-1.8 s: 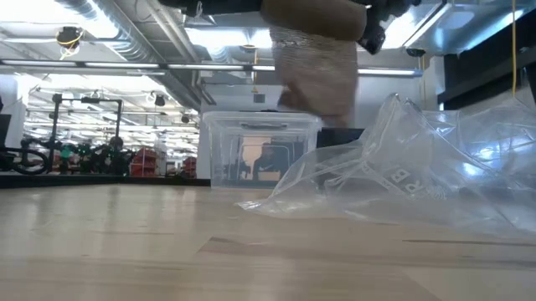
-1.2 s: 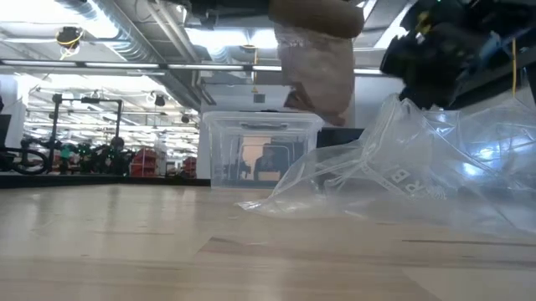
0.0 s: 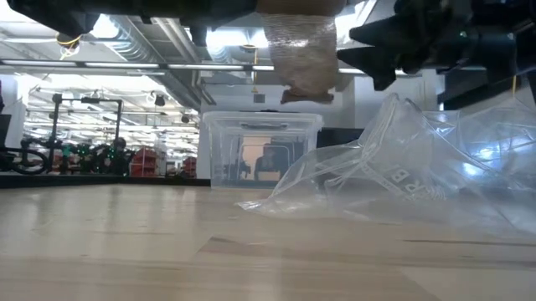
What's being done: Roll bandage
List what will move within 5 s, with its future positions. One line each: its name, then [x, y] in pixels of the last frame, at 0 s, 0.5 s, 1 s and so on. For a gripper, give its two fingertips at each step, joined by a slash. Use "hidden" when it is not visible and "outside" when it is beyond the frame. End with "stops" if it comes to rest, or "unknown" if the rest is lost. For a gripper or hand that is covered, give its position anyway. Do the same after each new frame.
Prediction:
tan elastic bandage roll: [301, 30] [302, 26] [303, 23] [304, 24] [298, 16] [304, 19] [298, 21] [300, 21] stops
robot's right gripper: [348, 35]/[337, 56] [343, 58]/[331, 73] [323, 60]/[314, 69] [312, 81]/[312, 81] [313, 85]/[311, 89] [319, 106]/[314, 113] [317, 76]/[309, 90] [322, 81]/[315, 94] [343, 77]/[335, 89] [336, 58]/[327, 72] [331, 67]/[330, 68]

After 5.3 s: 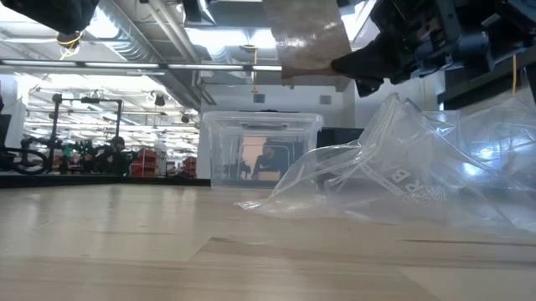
tan elastic bandage roll: [304, 18] [310, 7] [311, 12] [310, 17] [314, 14] [317, 12] [316, 25] [318, 27] [318, 30] [318, 45] [318, 59]
robot's left gripper: outside outside [273, 20]/[274, 20] [280, 37]/[281, 37] [292, 7]/[293, 8] outside [288, 4]/[289, 6] [288, 8]/[289, 9] [289, 13]/[290, 14] [288, 23]/[289, 24] [288, 47]/[288, 48]
robot's right gripper: [331, 67]/[331, 67] [359, 37]/[358, 38] outside outside [277, 10]/[277, 11] [287, 42]/[287, 43] [284, 59]/[285, 74] [288, 63]/[290, 80] [292, 63]/[294, 82] [293, 62]/[295, 81] [297, 56]/[301, 72]

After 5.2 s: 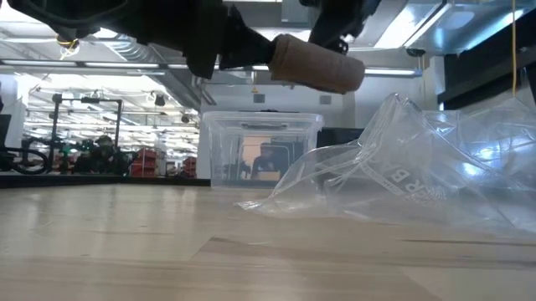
tan elastic bandage roll: [317, 64] [318, 60] [318, 55] [320, 49] [319, 54] [319, 59] [319, 66] [320, 72] [316, 88] [312, 104] [294, 122]
robot's left gripper: [286, 55]/[287, 56] [288, 50]/[288, 52] [288, 45]/[288, 49] [288, 38]/[287, 41] [286, 43]/[286, 46] [285, 54]/[285, 57] [285, 54]/[285, 58] [285, 70]/[285, 73] [289, 74]/[289, 76] [276, 101]/[276, 102] [233, 146]/[233, 147]
robot's right gripper: [304, 52]/[303, 70] [361, 3]/[335, 37] [315, 16]/[293, 41] [316, 55]/[289, 77] [334, 23]/[309, 48] [353, 25]/[329, 49] [339, 65]/[316, 87] [342, 64]/[315, 87] [314, 55]/[290, 76] outside/[285, 11] [340, 22]/[316, 48]

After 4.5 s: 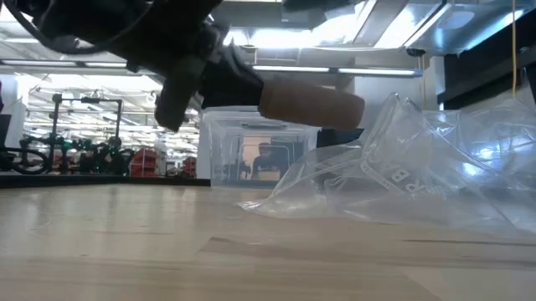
tan elastic bandage roll: [312, 104] [294, 122] [276, 141] [258, 160] [254, 170] [234, 155] [212, 152] [200, 153] [178, 153] [142, 171] [129, 184]
robot's left gripper: [276, 101]/[276, 102] [233, 146]/[233, 147] [227, 155]/[227, 156] [226, 156]/[227, 157] [227, 164]/[229, 166] [209, 133]/[207, 134] [182, 111]/[179, 107] [183, 119]/[181, 114] [180, 83]/[175, 68] [181, 79]/[182, 68] [202, 85]/[203, 71]
robot's right gripper: outside/[285, 11] [340, 22]/[316, 48] [316, 97]/[301, 107] [291, 126]/[282, 128] [274, 174]/[269, 169] [278, 180]/[272, 174] [276, 178]/[272, 173] [257, 153]/[255, 153] [263, 163]/[260, 161] [267, 157]/[262, 157] [326, 80]/[296, 101]

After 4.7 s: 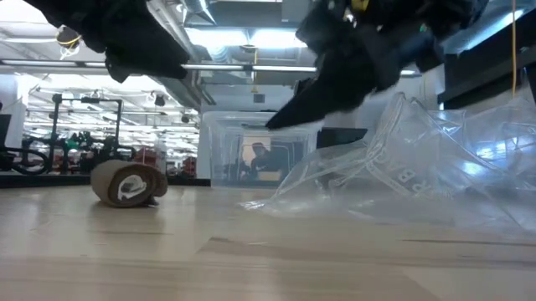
clear plastic bag: [425, 170] [426, 176] [427, 183] [427, 189] [435, 211] [435, 212] [440, 219] [435, 214] [431, 213] [402, 171] [377, 113]
robot's left gripper: [186, 75]/[187, 63] [217, 88]/[217, 72] [304, 72]/[313, 53] [306, 176]/[321, 169] [303, 155]/[314, 134] [304, 169]/[320, 161] [314, 215]/[330, 208] [333, 196]/[349, 185] [335, 188]/[340, 186] [335, 114]/[336, 114] [308, 31]/[308, 31]
robot's right gripper: [276, 121]/[267, 129] [382, 73]/[332, 94] outside/[501, 52] outside/[504, 130] outside [473, 140]/[430, 135] [475, 203]/[435, 195] [455, 235]/[420, 219] [449, 232]/[417, 216] [467, 138]/[420, 154] outside

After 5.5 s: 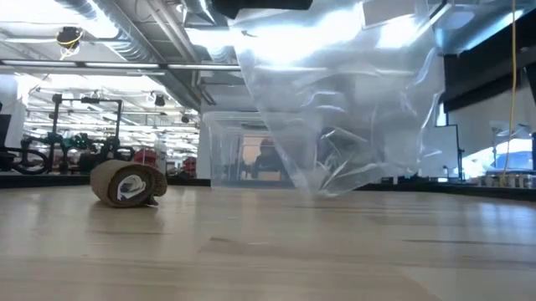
clear plastic bag: [345, 90] [350, 99] [345, 102] [323, 94] [310, 96] [290, 98] [246, 91] [203, 85] [139, 118] [139, 138] [150, 130]
robot's left gripper: [309, 6]/[309, 6] [310, 6]/[310, 6] outside outside [297, 23]/outside [300, 51]/[306, 38] outside [236, 2]/[237, 2] [144, 85]/[144, 85] [140, 102]/[140, 102] [146, 95]/[146, 95]
robot's right gripper: outside [339, 24]/[321, 18] [333, 46]/[332, 45] [327, 40]/[326, 39] [321, 48]/[320, 48] [321, 35]/[321, 35] outside [211, 59]/[211, 59] [144, 94]/[145, 94] [126, 119]/[142, 127] [104, 74]/[133, 88]

